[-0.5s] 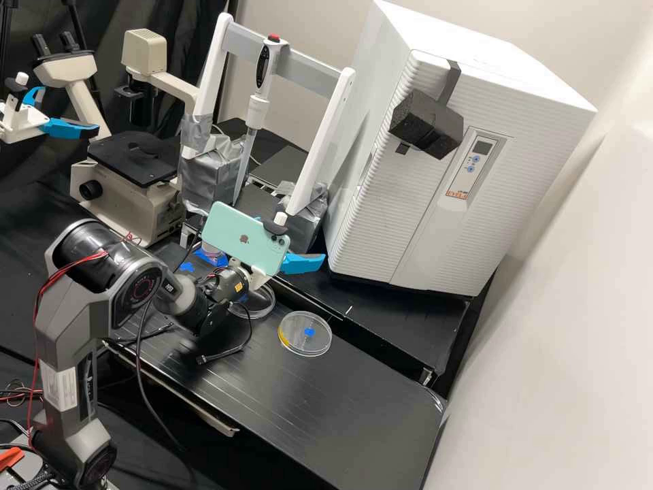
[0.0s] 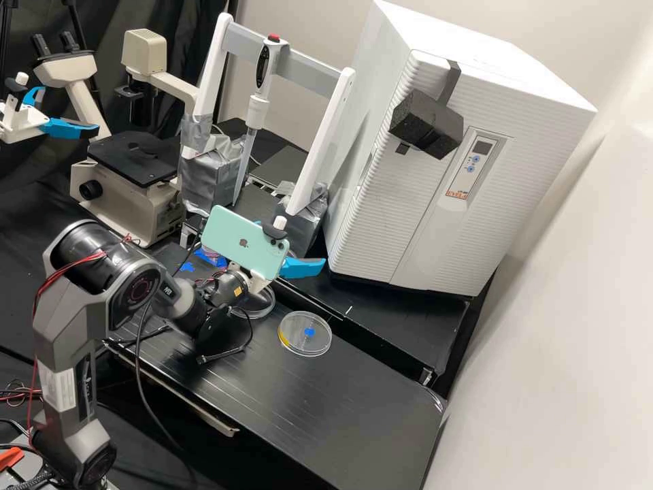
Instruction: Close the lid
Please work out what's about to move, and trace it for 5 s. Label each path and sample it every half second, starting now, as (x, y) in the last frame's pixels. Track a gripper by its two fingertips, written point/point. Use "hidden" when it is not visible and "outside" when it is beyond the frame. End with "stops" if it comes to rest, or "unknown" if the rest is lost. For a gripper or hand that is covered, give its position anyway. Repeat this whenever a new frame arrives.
clear petri dish lid: (305, 334) (305, 334) (305, 334) (305, 334) (305, 334) (305, 334) (306, 334) (307, 334) (304, 328) (301, 323) (274, 302)
robot's right gripper: (331, 272)/(272, 233) (340, 315)/(280, 263) (347, 362)/(292, 299) (343, 377)/(289, 313) (340, 378)/(284, 318) (343, 376)/(287, 318) (338, 363)/(301, 325) (339, 362)/(302, 324) (339, 362)/(302, 324) (328, 355)/(291, 314) (292, 292)/(245, 264)

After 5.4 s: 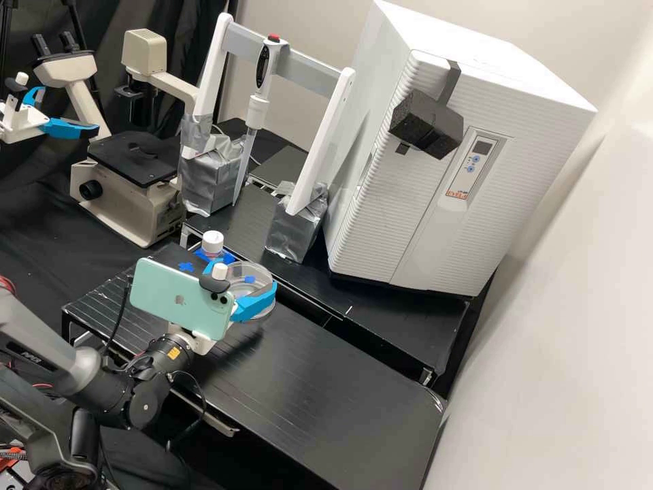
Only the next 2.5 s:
clear petri dish lid: (248, 282) (245, 289) (251, 293) stops
robot's right gripper: (280, 298)/(232, 274) (278, 302)/(230, 280) (284, 308)/(237, 283) (294, 320)/(224, 282) (278, 276)/(201, 247) (290, 261)/(213, 211)

